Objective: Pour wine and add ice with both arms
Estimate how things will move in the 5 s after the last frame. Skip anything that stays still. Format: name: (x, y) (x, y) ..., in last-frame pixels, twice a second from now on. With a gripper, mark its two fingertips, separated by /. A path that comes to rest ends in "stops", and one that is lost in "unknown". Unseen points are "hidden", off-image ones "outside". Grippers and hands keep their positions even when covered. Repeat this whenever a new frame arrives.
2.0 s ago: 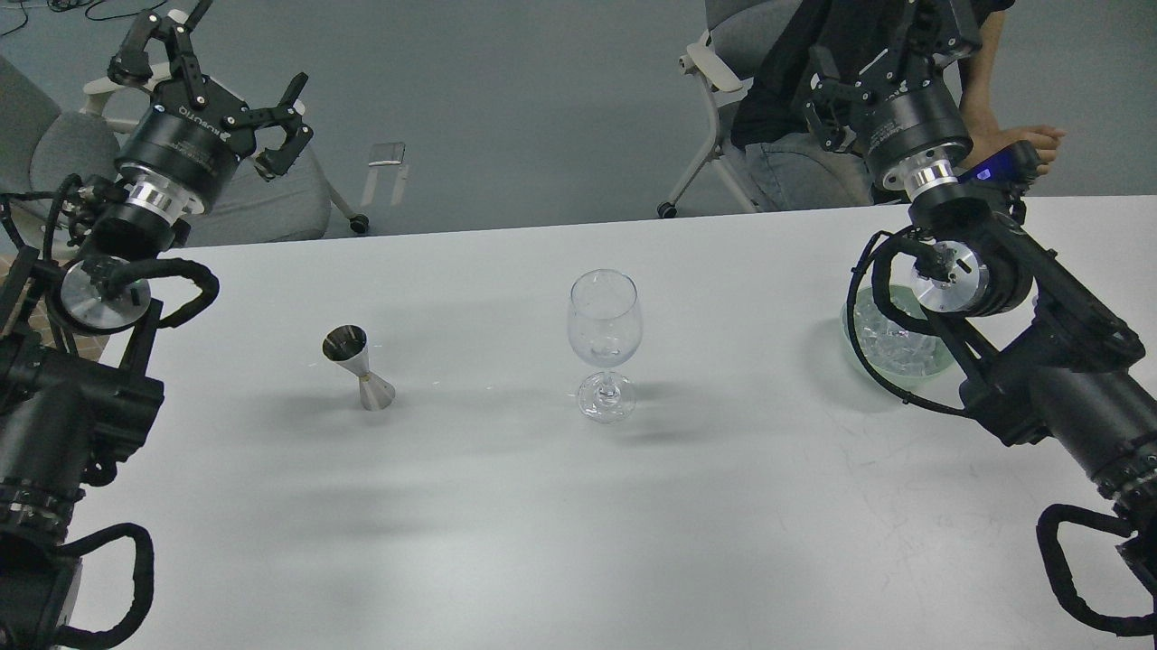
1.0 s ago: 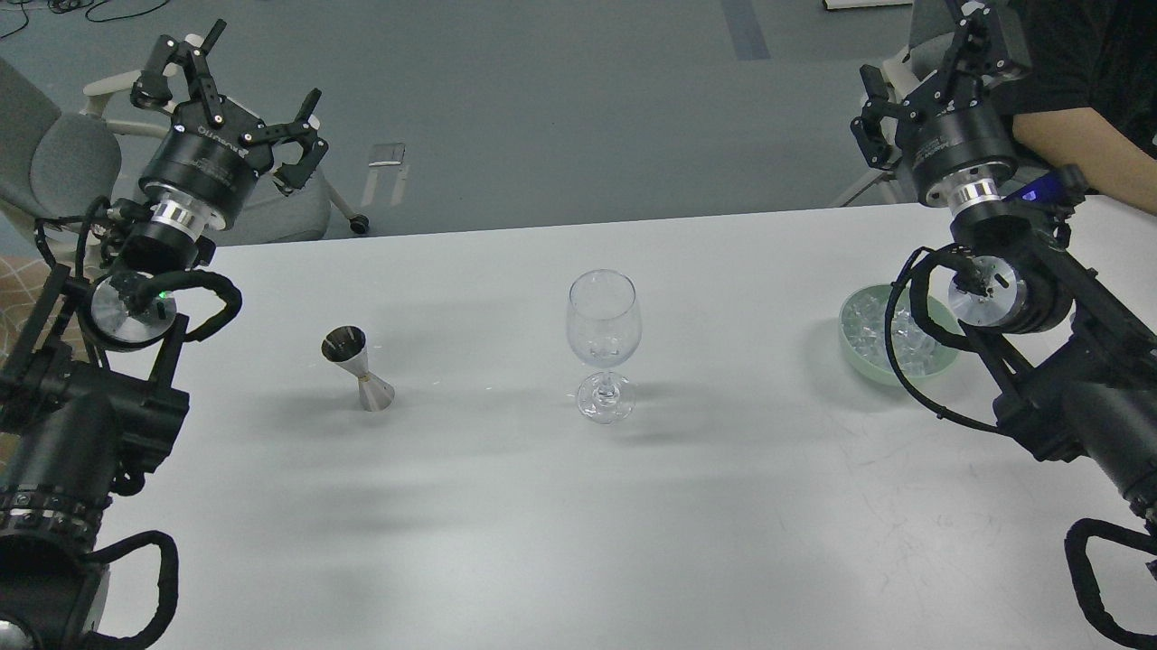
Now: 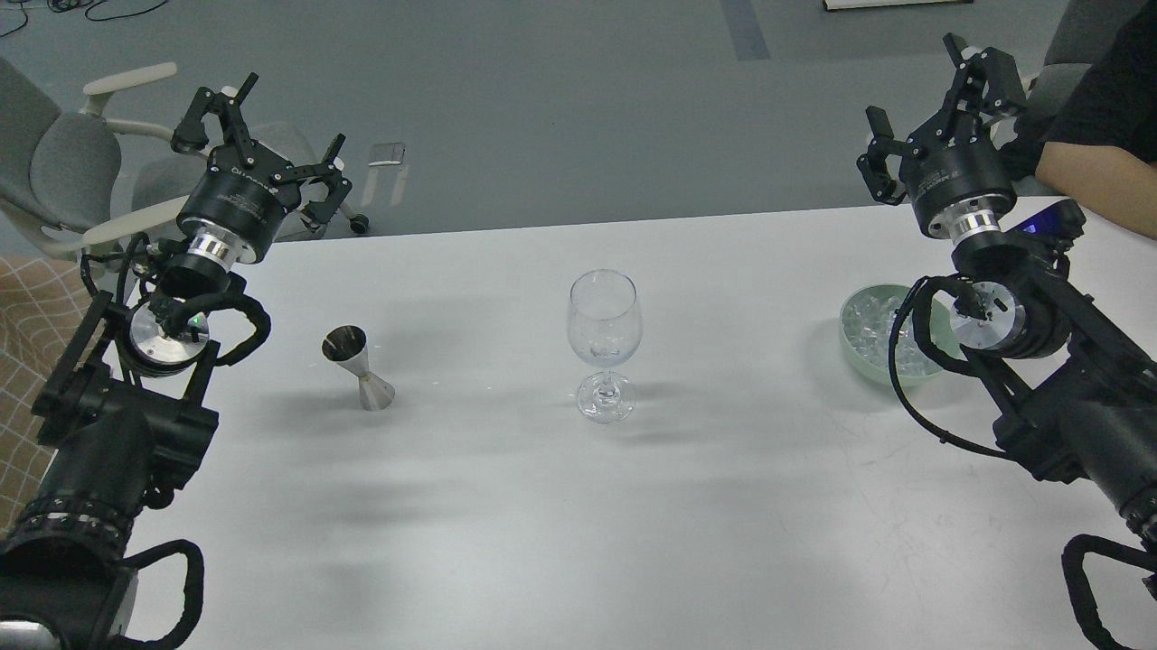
robot's left gripper: (253, 79)/(333, 133) (297, 90)/(373, 144) (314, 86)/(389, 142) (317, 93)/(391, 150) (323, 99)/(394, 157) (294, 123)/(369, 184) (205, 222)/(294, 271) (213, 350)/(301, 380) (249, 380)/(329, 405) (290, 373)/(363, 401) (311, 356)/(380, 385)
robot's right gripper: (948, 45)/(875, 110) (938, 47)/(866, 112) (934, 43)/(861, 108) (932, 42)/(860, 108) (933, 40)/(860, 107) (943, 43)/(870, 109) (942, 58)/(870, 123) (940, 66)/(869, 130) (940, 71)/(869, 135) stops

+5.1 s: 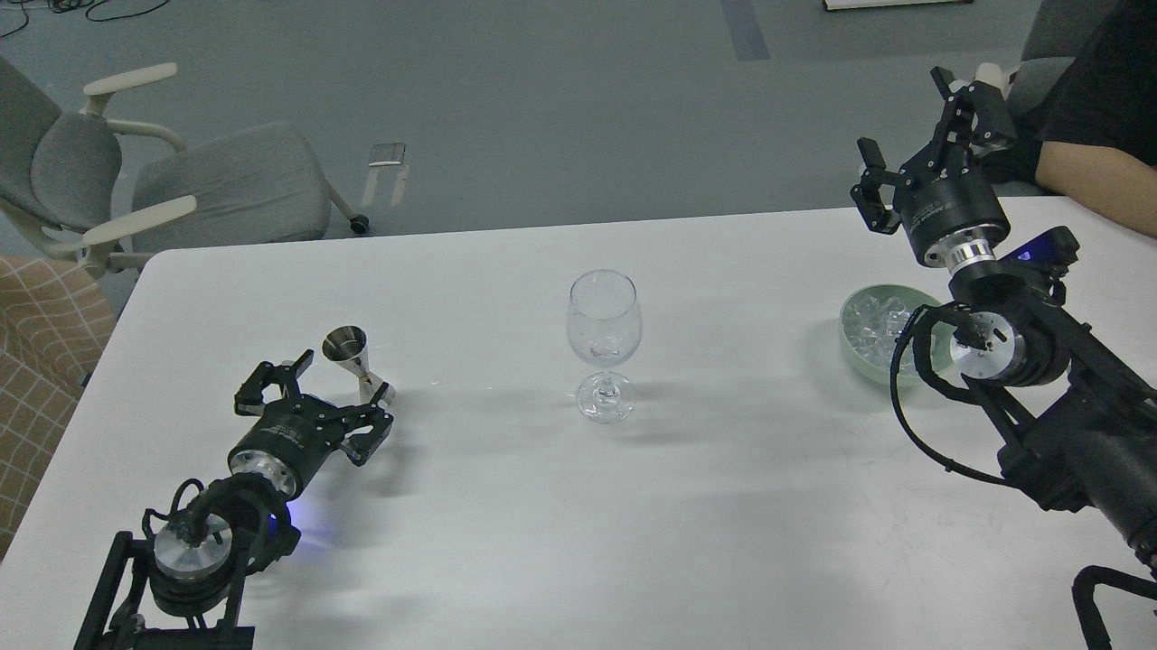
steel jigger: (360, 368) (360, 368) (355, 365) (348, 354) (343, 327) (369, 286) (421, 268) (462, 281) (475, 276) (488, 268) (502, 267)
robot's left gripper: (311, 353)/(380, 383) (317, 335)/(378, 362) (337, 335)/(372, 350) (345, 337)/(361, 343) (348, 325)/(348, 325) (367, 270)/(367, 270) (434, 259)/(434, 259) (468, 271)/(468, 271) (483, 264)/(483, 264) (499, 258)/(499, 258) (513, 265)/(513, 265)
robot's right gripper: (935, 78)/(866, 142) (935, 78)/(866, 141) (933, 80)/(865, 143) (934, 84)/(866, 147) (935, 84)/(867, 147) (934, 95)/(866, 157) (935, 98)/(868, 160) (933, 102)/(867, 164) stops

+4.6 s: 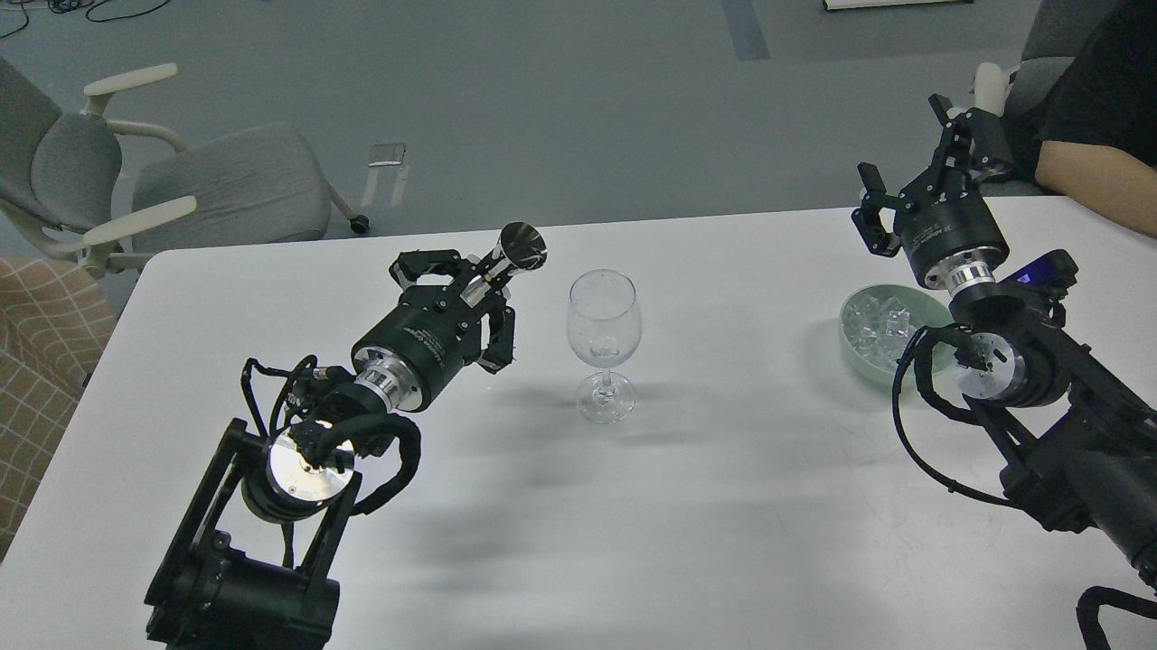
steel jigger: (492, 269) (503, 267) (515, 267) (521, 270) (520, 267) (531, 261) (526, 256) (527, 238) (538, 237) (544, 236) (539, 227)
robot's left gripper: (501, 259)/(501, 259) (513, 264)/(513, 264) (524, 253)/(524, 253) (525, 261)/(525, 261) (525, 252)/(525, 252) (533, 249)/(533, 249) (526, 241)/(526, 241) (527, 222)/(527, 222) (542, 221)/(542, 221) (553, 219)/(553, 219) (532, 213)/(532, 213)

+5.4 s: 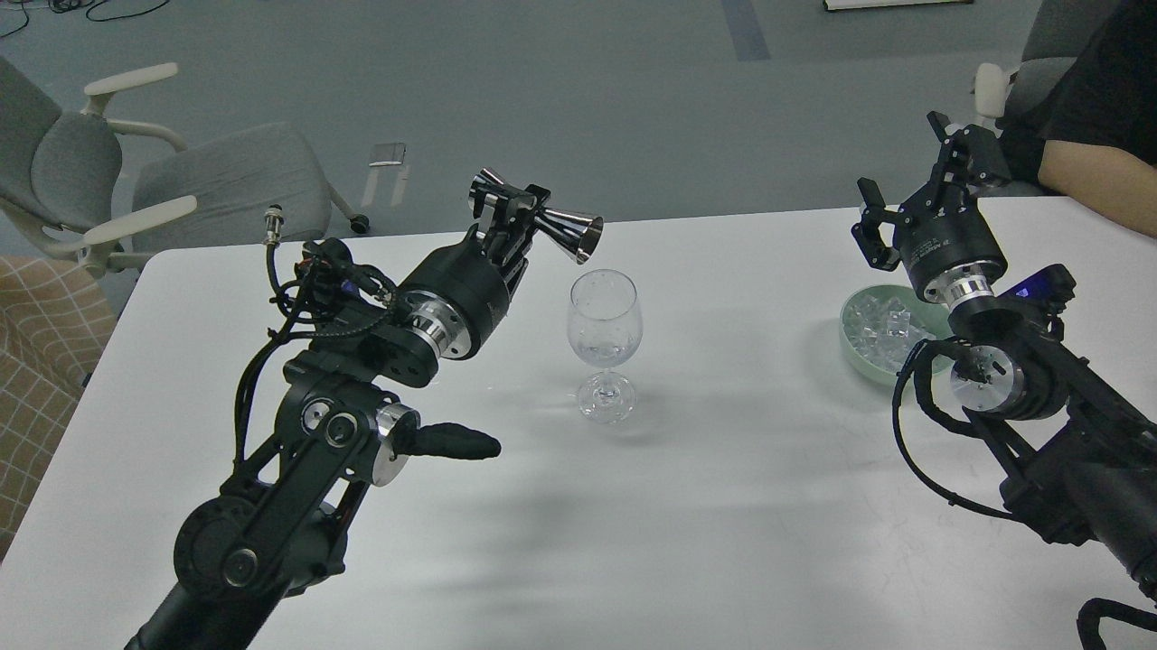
steel jigger: (539, 217) (423, 199) (337, 285) (329, 339) (328, 353) stops
robot's left gripper: (539, 198)/(539, 198) (433, 188)/(435, 190) (340, 280)/(349, 284) (328, 333)/(343, 338) (318, 347)/(348, 357) (302, 349)/(363, 371) (296, 350)/(367, 375) (268, 382)/(339, 414) (47, 296)/(134, 346) (88, 95)/(162, 163) (174, 73)/(242, 143)
robot's right gripper: (931, 122)/(866, 182) (927, 122)/(862, 182) (926, 119)/(861, 179) (926, 124)/(861, 184) (925, 124)/(861, 184) (925, 124)/(860, 183) (925, 123)/(861, 183) (926, 121)/(862, 181) (924, 120)/(860, 181) (930, 110)/(899, 179) (934, 224)/(985, 231)

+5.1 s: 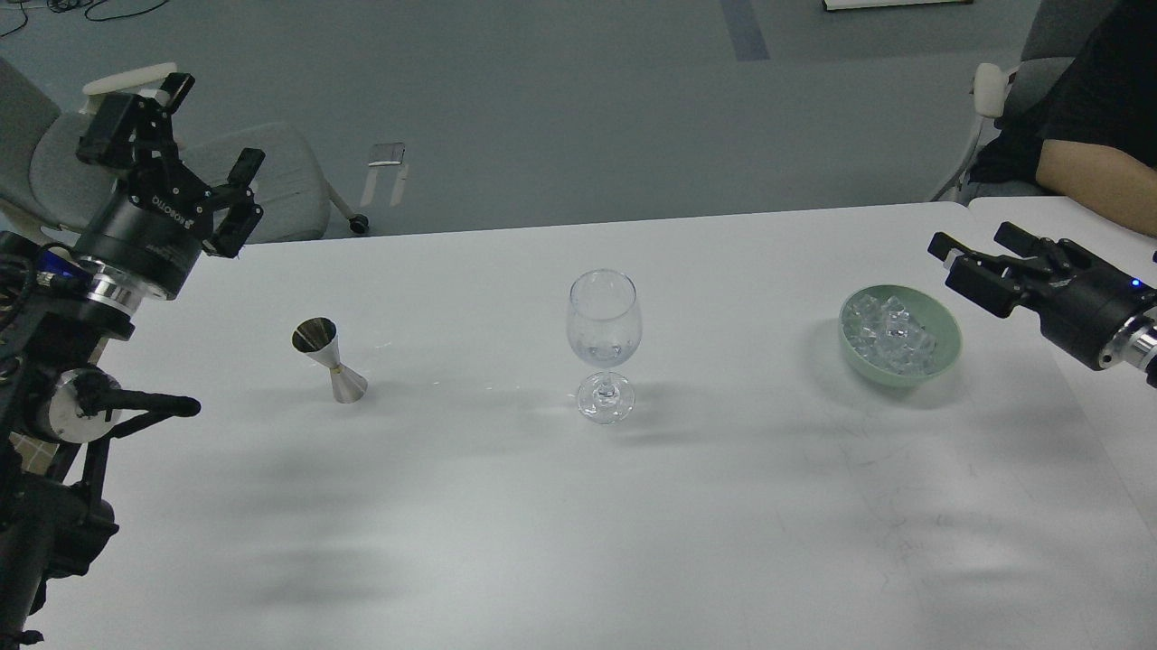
clear ice cube: (899, 318) (899, 318) (899, 318) (902, 290) (907, 252) (819, 191) (647, 215) (597, 256) (600, 273) (606, 336) (607, 345)
robot's right gripper: (929, 258)/(991, 245) (879, 314)/(939, 295) (882, 327)/(919, 315) (883, 324)/(901, 318) (894, 287)/(894, 287) (822, 186)/(822, 186) (642, 221)/(642, 221) (591, 266)/(594, 263) (586, 280)/(603, 261) (585, 281)/(610, 253) (642, 128)/(695, 108)

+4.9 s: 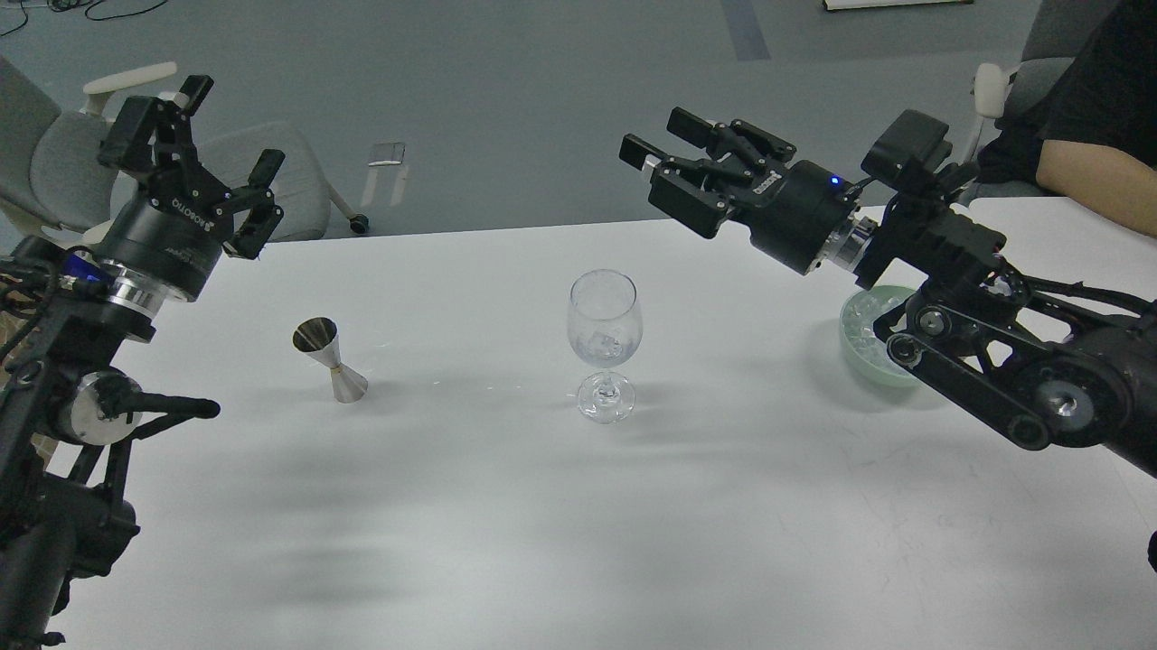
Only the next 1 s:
robot's left gripper: (202, 79)/(271, 147) (168, 45)/(245, 114) (162, 19)/(245, 89)
robot's right gripper: (626, 158)/(680, 127) outside/(805, 39) outside/(868, 18)

